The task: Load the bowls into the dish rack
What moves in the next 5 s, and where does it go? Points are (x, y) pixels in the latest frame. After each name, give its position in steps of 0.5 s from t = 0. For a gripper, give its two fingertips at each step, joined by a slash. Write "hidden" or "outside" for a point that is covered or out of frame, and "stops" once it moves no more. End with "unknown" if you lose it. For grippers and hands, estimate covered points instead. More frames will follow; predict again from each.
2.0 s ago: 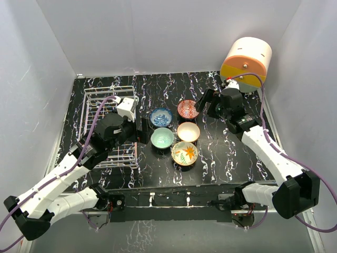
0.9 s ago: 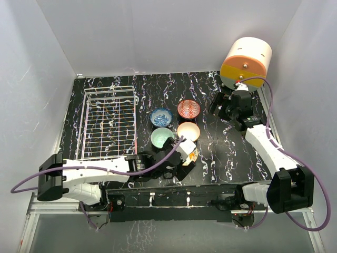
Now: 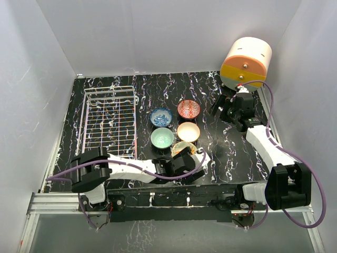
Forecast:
floral bowl: (184, 154) (184, 154) (183, 153) (185, 156) (170, 125) (134, 100) (117, 107) (121, 108) (123, 111) stops
robot's left gripper: (186, 158)/(195, 173) (184, 154)/(192, 165) (188, 160)/(190, 163) (193, 163)/(194, 165) (189, 144)/(190, 145) (142, 101)/(144, 101) (122, 101)/(123, 100) (120, 101)/(121, 100) (123, 101)/(123, 100) (123, 103)/(123, 102) (119, 111)/(120, 105)

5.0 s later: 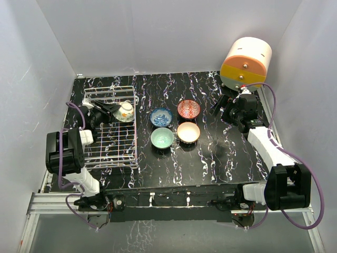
floral bowl: (124, 112) (123, 112) (123, 115) (123, 115) (123, 116) (122, 119) (121, 130) (122, 140) (122, 146) stops
robot's left gripper: (120, 111)/(120, 105) (113, 113)/(116, 106) (107, 119)/(114, 109) (103, 105)/(115, 97) (116, 108)/(130, 104) (113, 112)/(128, 108) (110, 127)/(126, 123) (108, 138)/(125, 133) (112, 141)/(128, 136) (112, 146)/(128, 141) (113, 150)/(129, 144)
robot's right gripper: (209, 110)/(224, 117) (209, 110)/(224, 117) (209, 110)/(223, 117) (209, 113)/(223, 119) (208, 114)/(222, 120) (209, 114)/(223, 120) (208, 116)/(222, 122) stops

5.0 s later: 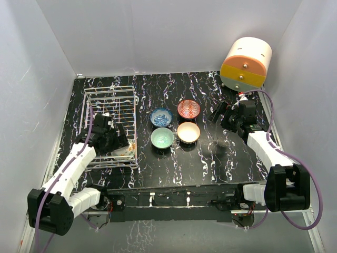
cream bowl with dark stripes: (189, 132) (189, 132) (189, 132) (189, 132) (189, 132) (189, 132) (189, 132) hidden (170, 102) (124, 109) (121, 113)
robot's left gripper: (113, 150)/(129, 144) (106, 144)/(125, 137) (121, 117)/(141, 116) (171, 125)/(187, 137) (190, 135)/(200, 150) (191, 139)/(199, 152) (193, 141)/(195, 146) (195, 141)/(196, 143) (177, 107)/(179, 108) (128, 102)/(129, 101) (120, 103)/(121, 102)
robot's right gripper: (208, 118)/(221, 124) (207, 119)/(221, 125) (207, 119)/(221, 126) (211, 117)/(224, 125) (217, 116)/(229, 125) (218, 116)/(230, 125) (218, 116)/(230, 125) (218, 116)/(230, 125) (218, 117)/(230, 126) stops

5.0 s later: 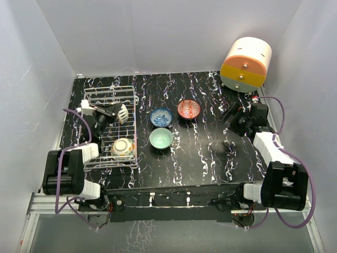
cream bowl with dark stripes: (121, 113) (121, 114) (117, 115) (115, 115) (113, 116) (113, 116) (111, 116) (110, 113) (111, 110) (111, 110) hidden
robot's left gripper: (121, 103)/(121, 102) (122, 104)/(122, 103) (115, 110)/(115, 106) (112, 113)/(113, 106) (108, 115)/(109, 106) (101, 120)/(105, 109) (99, 121)/(104, 110) (100, 126)/(105, 115) (96, 116)/(102, 106) (116, 105)/(129, 102) (113, 111)/(123, 111)

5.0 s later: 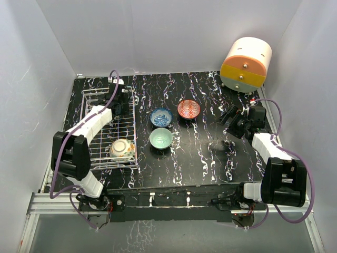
cream bowl with dark stripes: hidden hidden (109, 108) (107, 109) (116, 106) (123, 113) (122, 109) (122, 109) (121, 106) (116, 106) (114, 107)
robot's left gripper: (113, 111)/(123, 111) (114, 115)/(122, 115) (117, 117)/(120, 117) (117, 115)/(118, 115) (128, 100)/(129, 99) (125, 105)/(126, 104) (127, 102)/(127, 102) (126, 105)/(126, 104) (122, 115)/(122, 112) (114, 111)/(118, 105) (110, 98)/(120, 93)

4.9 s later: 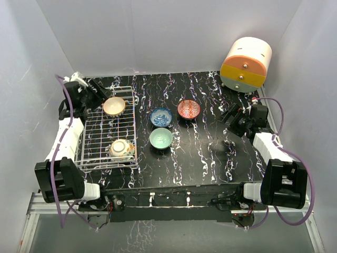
cream bowl with dark stripes: (114, 107) hidden hidden hidden (107, 107) (114, 105) (119, 104) (121, 107) (123, 109) (120, 109) (116, 112)
robot's left gripper: (104, 99)/(113, 92) (120, 110)/(131, 109) (117, 112)/(126, 112) (115, 113)/(123, 113) (118, 112)/(119, 112) (121, 107)/(122, 106) (127, 107)/(128, 106) (129, 103)/(129, 103) (127, 106)/(127, 106) (124, 107)/(124, 107) (120, 111)/(120, 111)

